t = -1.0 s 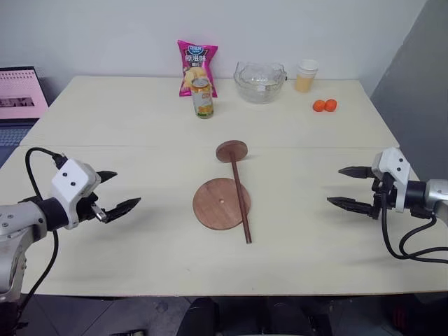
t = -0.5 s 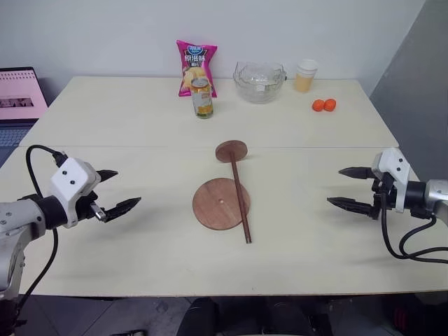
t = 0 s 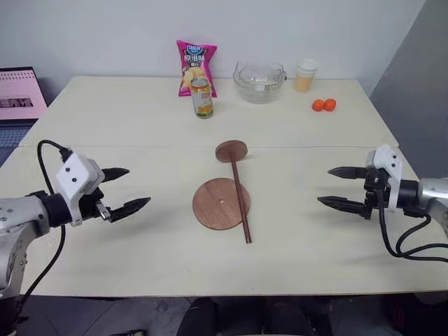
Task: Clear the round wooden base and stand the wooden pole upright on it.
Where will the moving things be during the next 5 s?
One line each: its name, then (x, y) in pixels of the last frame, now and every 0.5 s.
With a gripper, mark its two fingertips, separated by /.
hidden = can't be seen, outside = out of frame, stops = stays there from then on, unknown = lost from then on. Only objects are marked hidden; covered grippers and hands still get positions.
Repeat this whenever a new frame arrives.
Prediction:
wooden pole with round disc top: (236, 178) (235, 178) (236, 177) (232, 177) (236, 176) (237, 172) (228, 112) (204, 116) (199, 133) (201, 139) (202, 142)
left gripper: (130, 171)/(151, 198) (162, 174)/(177, 205) (164, 175)/(179, 204) (164, 176)/(180, 204) (165, 176)/(181, 205) (168, 174)/(184, 203) (153, 176)/(171, 204) (155, 182)/(174, 211) (167, 193)/(183, 224) (173, 197)/(188, 229) (173, 198)/(188, 231)
right gripper: (328, 171)/(317, 198) (272, 158)/(262, 182) (231, 158)/(223, 173) (226, 163)/(220, 175) (230, 167)/(227, 171) (229, 163)/(227, 167) (219, 109)/(215, 113) (194, 116)/(189, 122) (187, 132)/(182, 137) (190, 140)/(185, 144) (192, 143)/(187, 148)

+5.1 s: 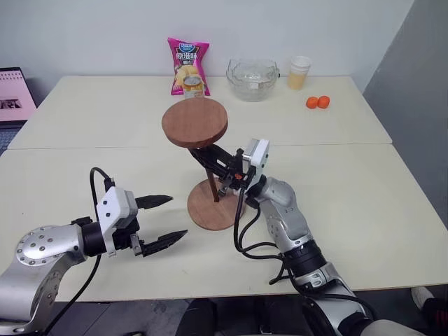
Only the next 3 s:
wooden pole with round disc top: (202, 143) (202, 148) (204, 149) (207, 151) (209, 153) (209, 153) (205, 151)
right gripper: (192, 144)/(188, 148) (193, 151)/(189, 156) (195, 151)/(191, 156) (196, 152)/(193, 157) (199, 155)/(195, 159) (203, 161)/(196, 169) (209, 174)/(193, 198)

